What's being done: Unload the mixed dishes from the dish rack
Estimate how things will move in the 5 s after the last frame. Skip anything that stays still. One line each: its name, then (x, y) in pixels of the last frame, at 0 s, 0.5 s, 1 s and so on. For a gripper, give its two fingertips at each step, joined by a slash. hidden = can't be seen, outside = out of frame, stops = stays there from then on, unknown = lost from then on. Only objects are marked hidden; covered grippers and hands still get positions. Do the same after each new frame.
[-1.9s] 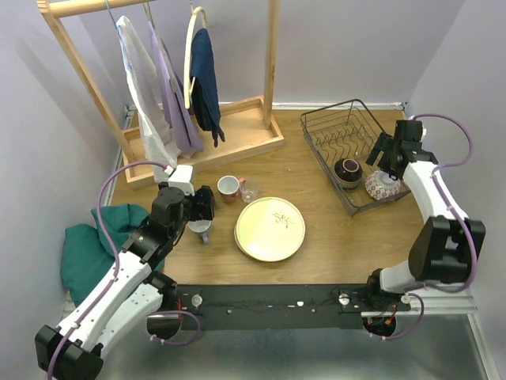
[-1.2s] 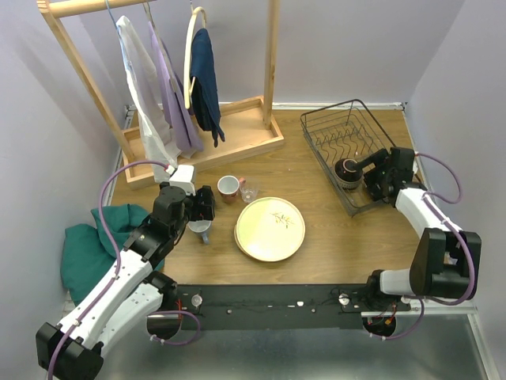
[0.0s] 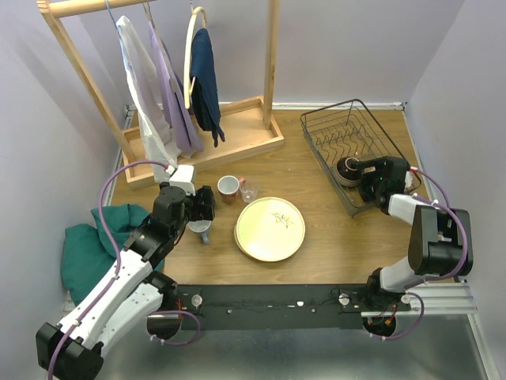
dark brown bowl with patterned rim: (348, 172) (349, 173) (350, 173) (351, 171) (352, 168) (350, 164) (344, 155) (322, 150) (294, 164) (279, 168) (279, 176)
robot's left gripper: (186, 196)/(213, 199) (186, 197)/(213, 200) (186, 197)/(213, 200) (186, 197)/(213, 200) (186, 198)/(213, 201) (196, 193)/(222, 196) (202, 189)/(227, 193) (204, 182)/(230, 186) (212, 171)/(237, 175) (237, 160)/(255, 179) (261, 156)/(263, 183)
robot's right gripper: (355, 164)/(359, 186) (357, 167)/(361, 186) (358, 168)/(365, 185) (358, 164)/(370, 178) (355, 160)/(370, 171) (351, 158)/(369, 165) (343, 148)/(364, 148) (316, 146)/(337, 136) (288, 169)/(302, 151) (282, 179)/(294, 159) (281, 186)/(291, 164)

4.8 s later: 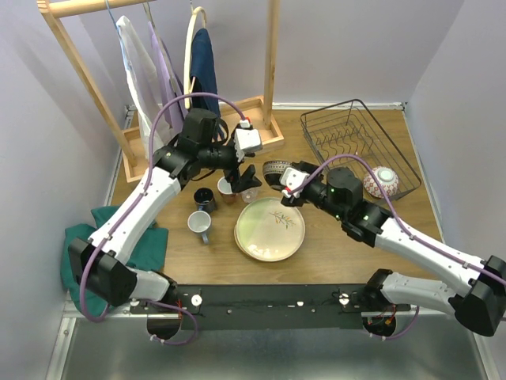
dark brown bowl with patterned rim: (278, 174) (279, 179) (279, 184) (280, 189) (280, 189) (281, 188) (282, 188) (280, 185) (276, 178) (271, 160) (273, 157)
robot's left gripper: (255, 156)/(262, 182) (269, 159)/(266, 183) (275, 171)/(270, 187) (277, 179)/(275, 185) (279, 184)/(277, 189) (281, 192)/(280, 193) (283, 191)/(282, 193) (283, 188)/(282, 190) (282, 185)/(282, 187) (285, 165)/(287, 166) (283, 166)/(285, 167)
robot's right gripper: (281, 185)/(291, 163) (281, 190)/(290, 167) (282, 197)/(290, 174) (283, 200)/(289, 177) (283, 201)/(289, 179) (281, 196)/(287, 175) (284, 196)/(290, 175) (295, 198)/(310, 171) (301, 188)/(325, 169) (318, 171)/(347, 164) (323, 173)/(353, 172)

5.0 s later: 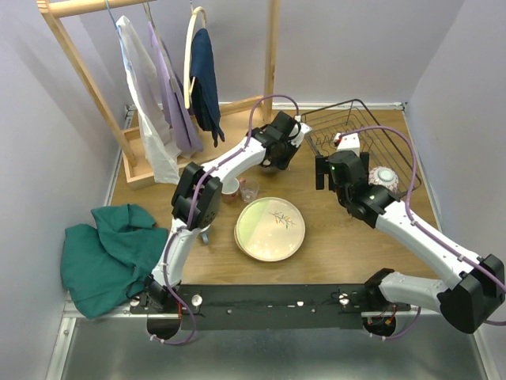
dark brown bowl with patterned rim: (273, 157) (274, 163) stops
red-and-white patterned bowl with blue interior: (381, 183) (381, 183) (381, 183) (381, 183) (381, 183) (381, 183) (372, 173) (364, 168) stops
robot's left gripper: (283, 165)/(286, 166) (285, 171)/(287, 172) (284, 172)/(299, 180) (262, 140)/(287, 148) (209, 175)/(236, 181) (194, 183)/(222, 190) stops
robot's right gripper: (323, 173)/(353, 171) (328, 175)/(358, 175) (332, 173)/(363, 175) (338, 169)/(368, 171) (370, 165)/(397, 177) (378, 170)/(400, 185) (364, 157)/(385, 171) (356, 144)/(375, 157) (366, 149)/(385, 165) (373, 159)/(384, 181) (370, 160)/(377, 184)

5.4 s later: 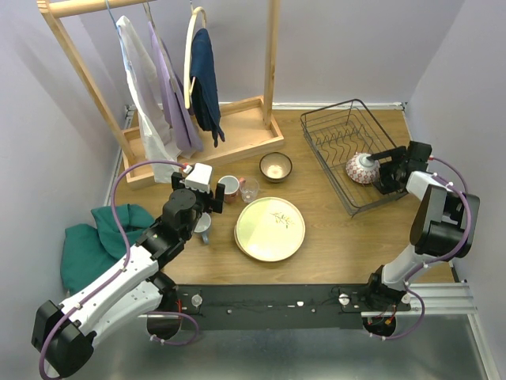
red-and-white patterned bowl with blue interior: (363, 168) (362, 168) (363, 169) (367, 170) (370, 164) (354, 153) (332, 140) (309, 153) (295, 172) (290, 183) (287, 188)
robot's left gripper: (193, 180)/(221, 187) (193, 180)/(221, 187) (194, 180)/(221, 187) (194, 181)/(222, 188) (195, 181)/(222, 189) (202, 181)/(228, 189) (221, 168)/(247, 175) (232, 167)/(256, 178) (257, 154)/(272, 174) (285, 167)/(285, 182) (286, 188)/(285, 196)
robot's right gripper: (369, 159)/(374, 182) (368, 159)/(373, 181) (369, 162)/(375, 182) (372, 165)/(380, 181) (376, 157)/(389, 171) (361, 150)/(380, 156) (333, 146)/(354, 138) (311, 162)/(327, 144) (298, 183)/(308, 161) (296, 195)/(304, 172) (294, 199)/(300, 176)

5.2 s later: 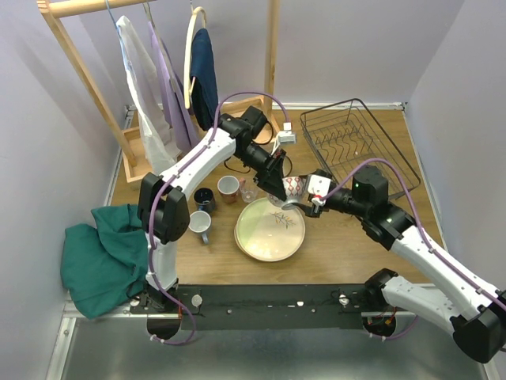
red-and-white patterned bowl with blue interior: (286, 191) (279, 189) (270, 184) (264, 160) (268, 150) (274, 157) (275, 162) stops
robot's left gripper: (287, 196)/(287, 198) (288, 198)/(288, 199) (277, 193)/(277, 194) (274, 169)/(275, 169) (283, 157)/(284, 158) (284, 164)/(285, 165) (284, 169)/(287, 172) (281, 166)/(291, 174) (269, 142)/(290, 153) (217, 155)/(244, 161) (156, 188)/(188, 183)
robot's right gripper: (293, 200)/(299, 177) (294, 201)/(300, 176) (302, 198)/(315, 170) (311, 178)/(336, 164) (317, 171)/(346, 166) (326, 169)/(356, 166) (329, 171)/(360, 168) (329, 171)/(360, 169) (323, 173)/(353, 170) (315, 154)/(343, 153) (348, 146)/(375, 155)

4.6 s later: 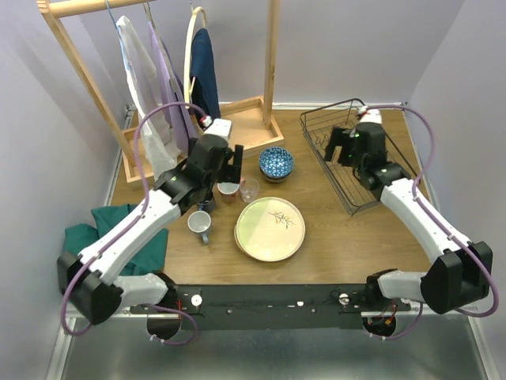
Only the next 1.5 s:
robot's left gripper: (207, 162)/(236, 166) (145, 196)/(177, 189) (107, 221)/(134, 209) (107, 221)/(134, 209)
robot's right gripper: (327, 148)/(354, 152) (356, 145)/(384, 155) (395, 165)/(423, 180) (402, 187)/(429, 203)

